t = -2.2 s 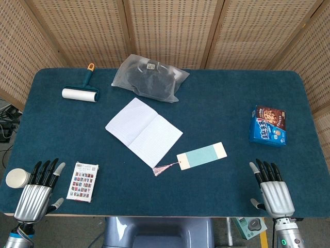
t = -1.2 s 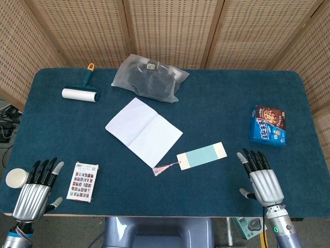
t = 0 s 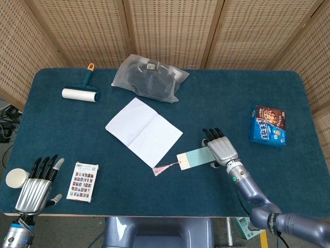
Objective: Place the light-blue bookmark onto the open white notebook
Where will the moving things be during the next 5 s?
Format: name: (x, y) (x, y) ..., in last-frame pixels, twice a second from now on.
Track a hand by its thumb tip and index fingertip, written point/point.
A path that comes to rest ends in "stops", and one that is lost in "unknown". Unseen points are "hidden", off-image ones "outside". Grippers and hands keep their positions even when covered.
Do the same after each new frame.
light-blue bookmark with pink tassel: (201, 157) (201, 157) (201, 157) (201, 157) (199, 158) (196, 157) (188, 150) (175, 145) (163, 143) (155, 142) (155, 140)
left robot hand: (61, 195)/(63, 159) (61, 194)/(64, 159) (61, 194)/(64, 158) (62, 194)/(65, 158) (64, 193)/(67, 157) (66, 193)/(69, 158) (67, 194)/(70, 158) (67, 193)/(69, 157) (65, 192)/(67, 156) stops
right robot hand: (211, 164)/(203, 144) (210, 163)/(203, 145) (210, 163)/(202, 145) (209, 163)/(201, 147) (207, 163)/(200, 148) (205, 161)/(198, 146) (198, 154)/(189, 139) (185, 148)/(175, 134) (173, 144)/(162, 131) (165, 141)/(152, 130) (164, 139)/(151, 128)

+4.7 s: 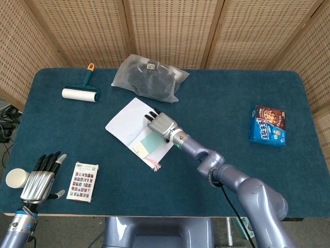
light-blue bookmark with pink tassel: (155, 141) (155, 140) (151, 138) (147, 136) stops
right robot hand: (164, 140)/(151, 129) (164, 139)/(151, 128) (160, 137)/(146, 126) (157, 135)/(143, 125) (157, 135)/(143, 123) (156, 134)/(140, 119) (155, 135)/(139, 122) (156, 139)/(141, 127) (159, 142)/(145, 130) (158, 143)/(144, 132) (157, 144)/(144, 133)

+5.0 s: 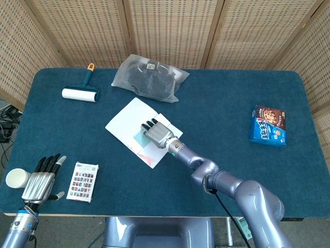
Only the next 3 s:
right robot hand: (157, 144)/(144, 133) (157, 145)/(144, 134) (156, 146)/(143, 135) (156, 145)/(144, 134) (157, 145)/(143, 134) (156, 141)/(141, 128) (175, 144)/(158, 121)

